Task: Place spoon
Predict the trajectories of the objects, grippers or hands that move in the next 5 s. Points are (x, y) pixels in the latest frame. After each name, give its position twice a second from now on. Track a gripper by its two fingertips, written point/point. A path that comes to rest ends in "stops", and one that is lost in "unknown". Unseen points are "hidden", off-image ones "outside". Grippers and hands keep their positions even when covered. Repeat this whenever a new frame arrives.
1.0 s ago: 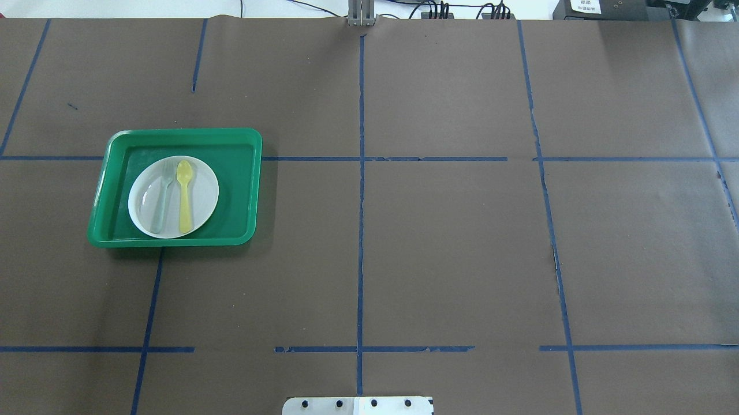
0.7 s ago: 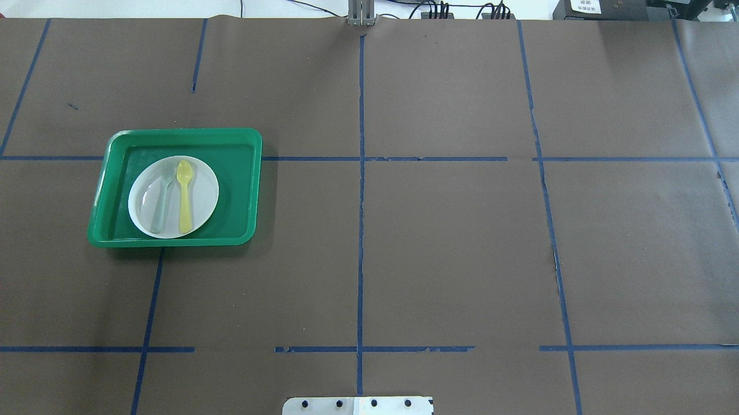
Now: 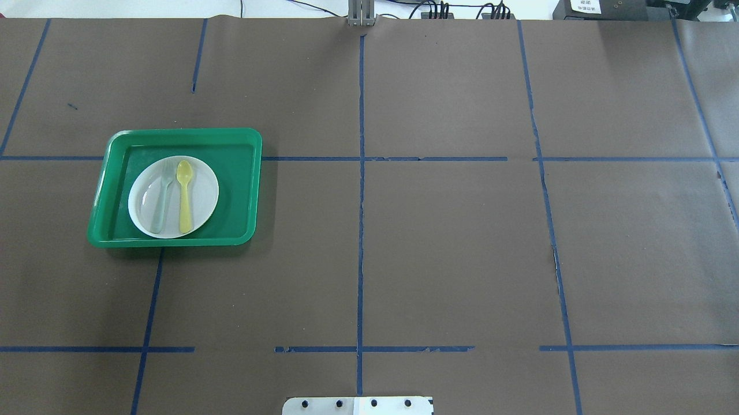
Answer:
robot's left gripper: outside outside (74, 158)/(118, 160) (135, 181)/(177, 181) (154, 191)/(190, 191) (167, 196)/(191, 196) (170, 199)/(191, 199) (172, 201)/(191, 201) stops

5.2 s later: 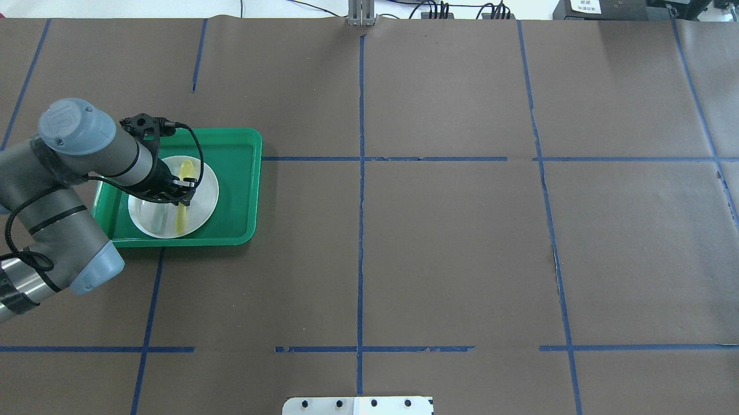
yellow plastic spoon: (184, 195) (184, 189) (198, 175) (218, 179) (230, 187) stops
robot's left gripper: (178, 202)/(185, 202) (175, 197)/(183, 196) (195, 183)/(203, 182) (218, 183)/(226, 182) (224, 194)/(235, 193) (219, 192)/(246, 189) (172, 163)/(217, 161) (26, 125)/(76, 137) outside outside outside

